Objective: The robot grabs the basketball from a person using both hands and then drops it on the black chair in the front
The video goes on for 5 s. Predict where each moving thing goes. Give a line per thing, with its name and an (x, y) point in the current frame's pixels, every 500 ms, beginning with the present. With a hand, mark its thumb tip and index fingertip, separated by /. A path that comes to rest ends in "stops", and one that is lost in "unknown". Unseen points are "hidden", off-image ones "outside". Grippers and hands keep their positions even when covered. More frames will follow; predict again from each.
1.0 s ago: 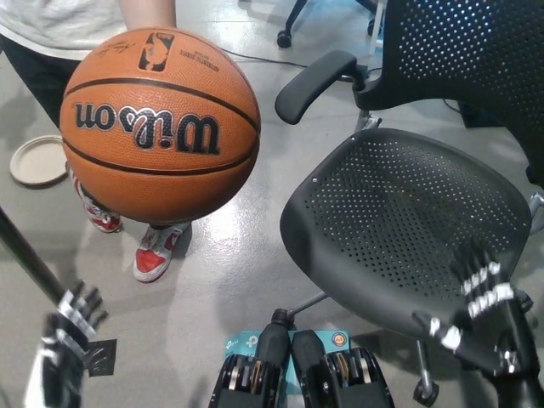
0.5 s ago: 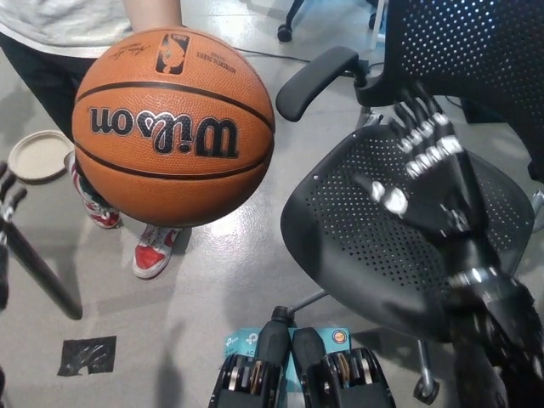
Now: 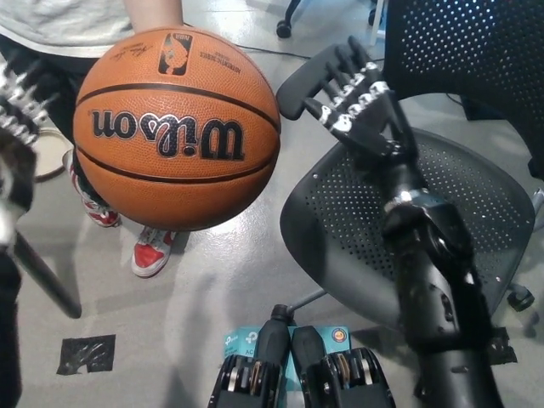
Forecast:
orange basketball: (177, 128) (183, 122) (194, 182) (228, 221) (274, 224) (284, 164) (342, 83) (384, 70) (405, 134) (428, 180) (443, 169)
left robot hand: (0, 68)/(17, 53) (41, 34)/(87, 27) (75, 90)/(111, 88) (113, 156)/(151, 145) (155, 157)/(178, 146) (150, 97)/(168, 92) (209, 16)/(233, 15) (276, 0)/(298, 0) (338, 0)/(360, 0) outside (266, 0)/(292, 0)
right robot hand: (306, 102)/(324, 78) (282, 87)/(286, 63) (282, 122)/(290, 90) (304, 118)/(312, 96) (349, 127)/(371, 113) (367, 56)/(407, 53) (453, 9)/(491, 9) (484, 0)/(520, 0) (511, 0)/(537, 0) outside outside
human hand: (212, 108)/(183, 156) (218, 104)/(190, 151) (238, 132)/(213, 177) (254, 133)/(238, 181) (263, 129)/(252, 169) (247, 110)/(233, 150) (188, 120)/(171, 160) (126, 107)/(100, 131) (91, 92)/(87, 111) (76, 86)/(83, 104) (86, 77)/(92, 94)

